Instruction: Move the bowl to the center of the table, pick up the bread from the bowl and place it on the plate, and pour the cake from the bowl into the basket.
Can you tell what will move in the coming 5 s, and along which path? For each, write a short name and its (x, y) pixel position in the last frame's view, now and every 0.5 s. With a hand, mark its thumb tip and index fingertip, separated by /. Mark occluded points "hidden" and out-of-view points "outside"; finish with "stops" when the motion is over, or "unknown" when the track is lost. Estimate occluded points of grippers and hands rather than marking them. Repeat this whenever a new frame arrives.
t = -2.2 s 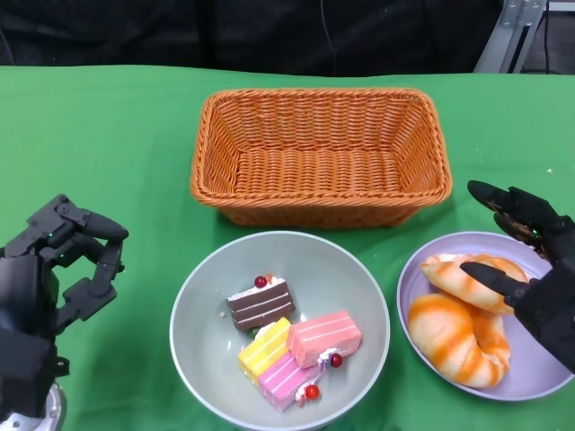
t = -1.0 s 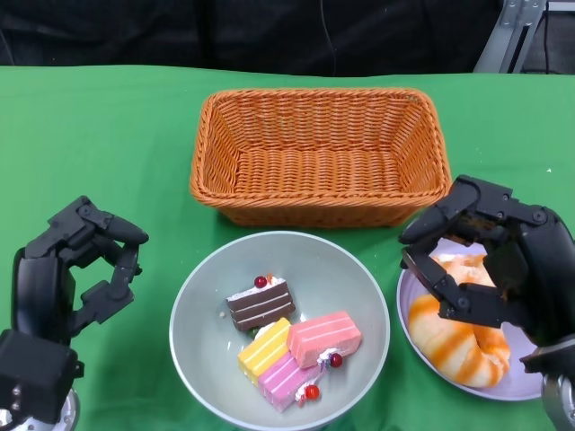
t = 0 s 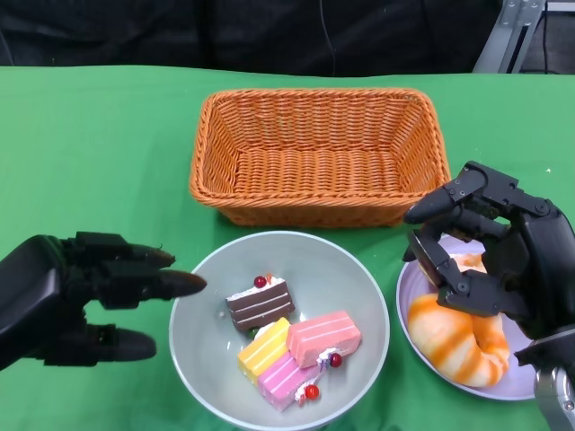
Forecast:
pale gray-green bowl: (279, 331) (279, 331) (279, 331) (279, 331) (279, 331) (276, 331) (277, 329) (279, 326) (281, 324) (274, 314) (259, 308)
chocolate cake slice: (261, 304) (261, 304) (261, 304) (261, 304) (261, 304) (261, 303) (263, 300) (266, 298) (269, 295) (261, 289) (244, 290)
yellow cake slice: (266, 350) (266, 350) (266, 350) (266, 350) (266, 350) (265, 349) (266, 346) (269, 343) (272, 340) (266, 332) (259, 329)
purple cake slice: (290, 379) (290, 379) (290, 379) (290, 379) (290, 379) (288, 378) (290, 376) (292, 373) (295, 370) (293, 360) (284, 352)
salmon pink cake slice: (323, 339) (323, 339) (323, 339) (323, 339) (323, 339) (321, 339) (323, 337) (325, 333) (327, 330) (321, 318) (308, 308)
left black robot hand: (155, 348)/(206, 284) (150, 390)/(211, 334) (149, 406)/(209, 369) (157, 418)/(216, 389) (176, 424)/(236, 393) (187, 421)/(244, 390) (199, 418)/(249, 391) (212, 414)/(253, 392) (225, 411)/(258, 393) (229, 405)/(244, 395) (223, 404)/(238, 386)
right black robot hand: (412, 232)/(404, 219) (418, 216)/(410, 205) (416, 215)/(408, 203) (410, 219)/(403, 208) (407, 225)/(399, 213) (403, 227)/(395, 214) (402, 227)/(395, 213) stops

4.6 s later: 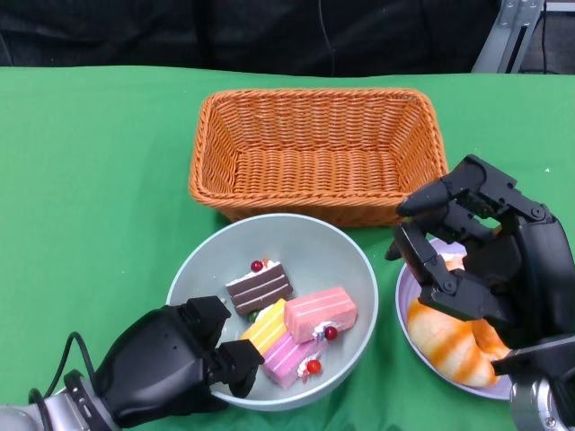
pale gray-green bowl: (272, 312) (255, 307) (234, 261) (231, 208) (255, 159) (290, 136) (316, 121) (339, 105) (365, 89) (378, 76) (372, 70)
chocolate cake slice: (259, 287) (240, 291) (230, 242) (227, 193) (246, 152) (275, 138) (297, 129) hidden hidden hidden hidden
yellow cake slice: (265, 330) (257, 329) (241, 286) (237, 237) (259, 192) (292, 169) (318, 153) hidden hidden hidden hidden
purple cake slice: (292, 357) (282, 350) (274, 308) (271, 259) (287, 208) hidden hidden hidden hidden hidden hidden
salmon pink cake slice: (320, 315) (305, 306) (295, 257) (294, 208) (313, 161) (340, 139) (360, 125) (370, 106) (377, 86) (381, 74) hidden
left black robot hand: (229, 404)/(241, 395) (222, 404)/(237, 384) (209, 372)/(214, 356) (203, 321)/(206, 303) (223, 266)/(233, 229) (257, 236)/(272, 181) (288, 217)/(300, 153) (317, 196)/(325, 123) (346, 175)/(349, 91) (365, 158)/(362, 67) (369, 145)/(357, 56)
right black robot hand: (399, 225)/(396, 211) (399, 226)/(398, 214) (402, 237)/(395, 226) (384, 276)/(369, 269) (360, 309)/(341, 304) (341, 329)/(323, 325) (329, 346)/(312, 341) (319, 357)/(304, 352) (310, 364)/(296, 360) (303, 371)/(290, 366) (298, 375)/(284, 371)

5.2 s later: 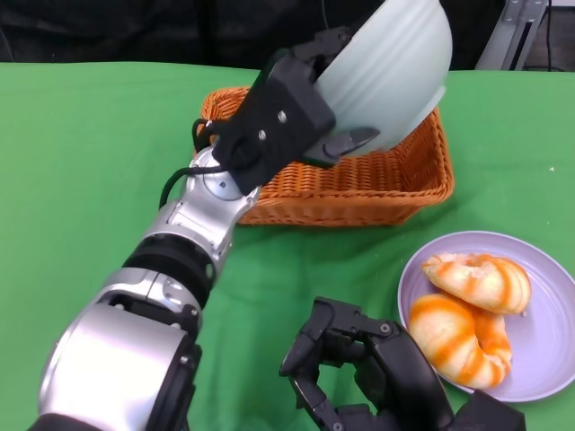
pale gray-green bowl: (377, 69) (382, 66) (369, 61) (356, 60) (346, 58) (346, 56) (346, 27) (357, 22) (348, 38) (312, 33) (258, 68)
salmon pink cake slice: hidden hidden (295, 149) (271, 165) (252, 177) (252, 177) (252, 177) (252, 177) hidden (252, 177) hidden
left black robot hand: (380, 132)/(351, 43) (390, 105)/(337, 34) (371, 76)/(314, 31) (360, 44)/(302, 36) (350, 18)/(292, 40) (347, 15)/(292, 37) (373, 40)/(304, 7) (368, 92)/(347, 18) (324, 114)/(333, 45) (280, 124)/(292, 81) (223, 170)/(234, 150)
right black robot hand: (294, 378)/(280, 374) (291, 385)/(276, 382) (291, 386)/(276, 383) (292, 387)/(276, 384) (292, 387)/(276, 385) (291, 389)/(274, 387) (290, 390)/(273, 388) (292, 390)/(277, 386) (293, 377)/(279, 374) (302, 364)/(289, 359) (316, 351)/(303, 346)

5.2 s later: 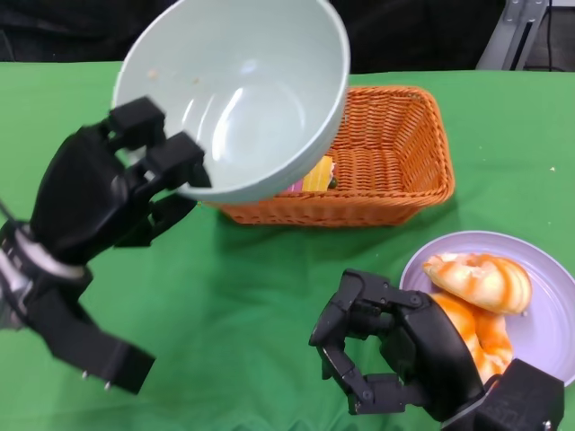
pale gray-green bowl: (231, 92) (209, 154) (207, 248) (228, 303) (218, 326) (224, 333) (237, 338) (240, 338) (242, 329) (245, 305) (262, 297)
left black robot hand: (197, 198)/(207, 187) (173, 254)/(182, 252) (165, 339)/(174, 335) (171, 384)/(181, 378) (158, 413)/(178, 404) (166, 423)/(203, 383) (181, 429)/(234, 353) (188, 429)/(233, 317) (189, 415)/(229, 319) (198, 386)/(235, 318) (190, 371)/(229, 301)
right black robot hand: (323, 347)/(310, 342) (327, 343)/(314, 338) (342, 330)/(325, 327) (352, 319)/(336, 316) (353, 316)/(336, 314) (351, 316)/(335, 313) (350, 315)/(333, 312) (349, 316)/(332, 312) (347, 318)/(330, 315) (346, 321)/(327, 317) (343, 321)/(325, 315)

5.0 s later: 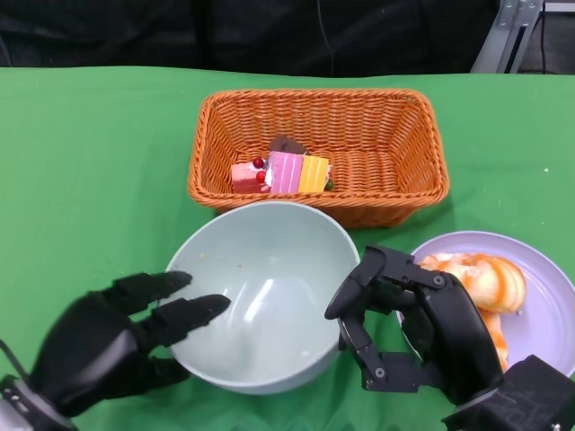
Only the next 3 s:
pale gray-green bowl: (262, 297) (282, 301) (282, 301) (282, 301) (284, 300) (288, 298) (291, 296)
left black robot hand: (190, 371)/(229, 301) (175, 394)/(216, 287) (194, 352)/(217, 271) (228, 313)/(241, 318) (236, 334)/(240, 367) (250, 328)/(244, 367) (261, 324)/(247, 367)
right black robot hand: (343, 321)/(325, 315) (341, 319)/(323, 315) (345, 317)/(327, 313) (355, 318)/(338, 314) (359, 323)/(345, 318) (351, 326)/(338, 322) (345, 329)/(332, 325)

